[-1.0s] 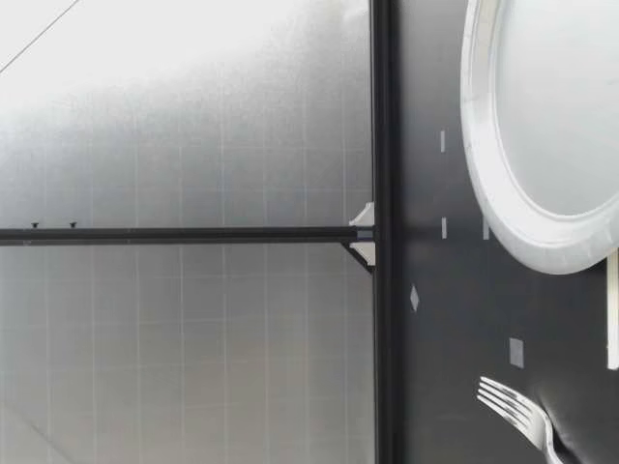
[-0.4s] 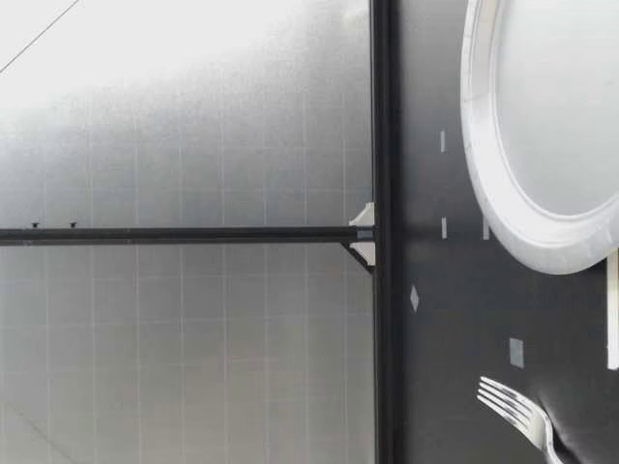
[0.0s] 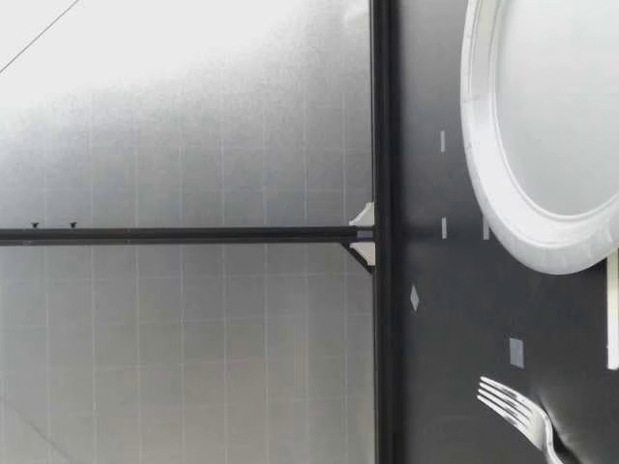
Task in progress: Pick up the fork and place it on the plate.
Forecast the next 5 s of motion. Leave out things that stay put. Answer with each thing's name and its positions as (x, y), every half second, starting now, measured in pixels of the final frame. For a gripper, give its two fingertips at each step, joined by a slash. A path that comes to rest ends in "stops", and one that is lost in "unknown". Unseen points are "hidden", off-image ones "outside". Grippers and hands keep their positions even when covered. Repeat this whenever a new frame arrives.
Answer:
white plastic fork: (549, 450) (549, 450) (549, 450) (549, 450) (547, 448) (512, 422) (340, 312) (167, 202) (76, 131) (102, 123) (108, 122)
left gripper: outside outside (528, 462)/(509, 456) (568, 462)/(549, 454) (575, 462)/(563, 452) (528, 441)/(523, 436) (325, 327)/(322, 323) (122, 213)/(121, 210) (0, 140)/(0, 137) (0, 133)/(0, 130) (0, 131)/(0, 129)
right gripper: outside outside outside outside outside outside outside outside (99, 69)/(130, 88) (117, 115)/(148, 128) (124, 130)/(155, 141)

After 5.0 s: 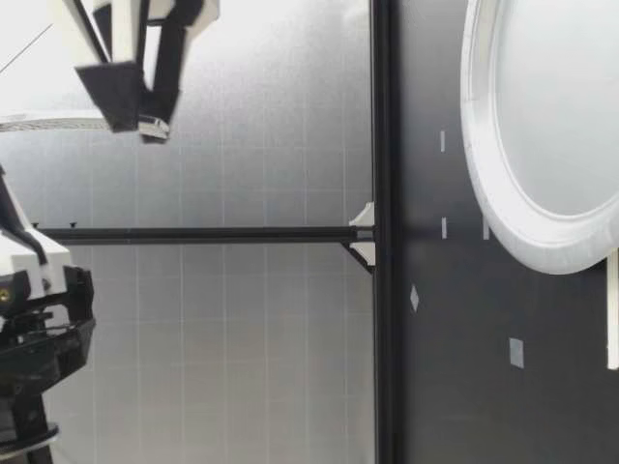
white plastic fork: (108, 122) (106, 123) (128, 86) (199, 21) hidden (487, 2) (488, 1) (493, 1) (501, 2) (509, 4) (509, 4)
left gripper: (0, 131)/(0, 129) (0, 133)/(0, 130) (0, 172)/(55, 173) (65, 279)/(129, 272) (120, 289)/(173, 281) (154, 300)/(199, 291) (173, 309)/(211, 300) (184, 315)/(218, 305) (189, 317)/(221, 307) (195, 321)/(227, 308) (180, 325)/(218, 312)
right gripper: (124, 130)/(155, 141) (126, 135)/(142, 141) (176, 61)/(187, 64) outside outside outside outside outside outside outside outside

